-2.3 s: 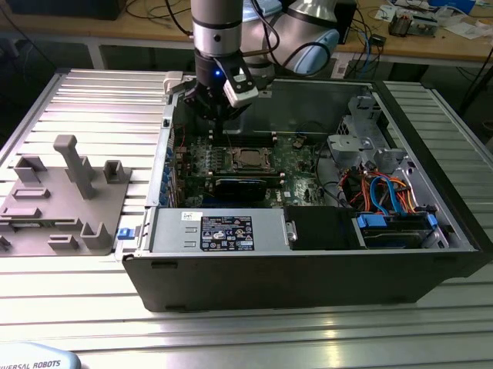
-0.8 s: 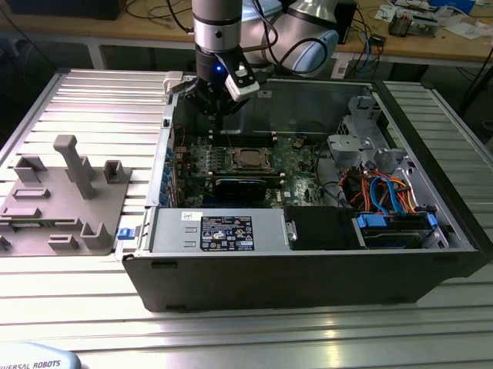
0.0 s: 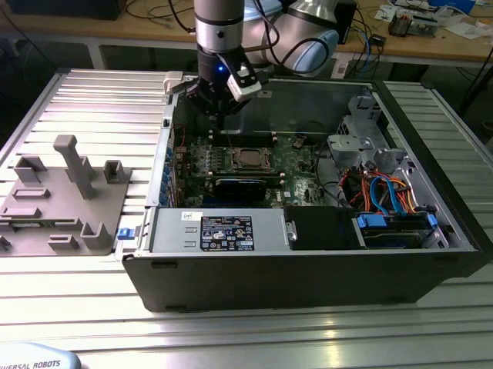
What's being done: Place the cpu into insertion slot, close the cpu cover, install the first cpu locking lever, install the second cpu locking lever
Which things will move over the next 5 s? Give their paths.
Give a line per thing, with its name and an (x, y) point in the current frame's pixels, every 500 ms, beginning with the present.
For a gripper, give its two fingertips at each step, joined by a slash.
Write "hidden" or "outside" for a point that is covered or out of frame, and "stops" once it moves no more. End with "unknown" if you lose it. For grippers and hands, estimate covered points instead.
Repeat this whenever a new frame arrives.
metal cpu locking lever: (230, 140) (230, 140) (231, 139) (232, 139) (232, 139) (233, 139) (236, 140) (247, 141) stops
gripper: (222, 127)/(222, 127) (224, 127)/(224, 127) (228, 127)/(228, 127) (229, 127)/(229, 127) (230, 127)/(229, 127) (231, 128)/(231, 128) stops

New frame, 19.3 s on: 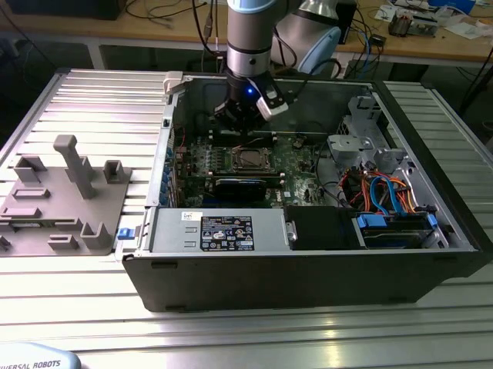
gripper: (244, 142)/(243, 142) (245, 142)/(244, 142) (246, 143)/(246, 143) (247, 143)/(247, 143) (248, 143)/(248, 143) (250, 144)/(249, 144) (251, 144)/(250, 144) (252, 144)/(251, 144) stops

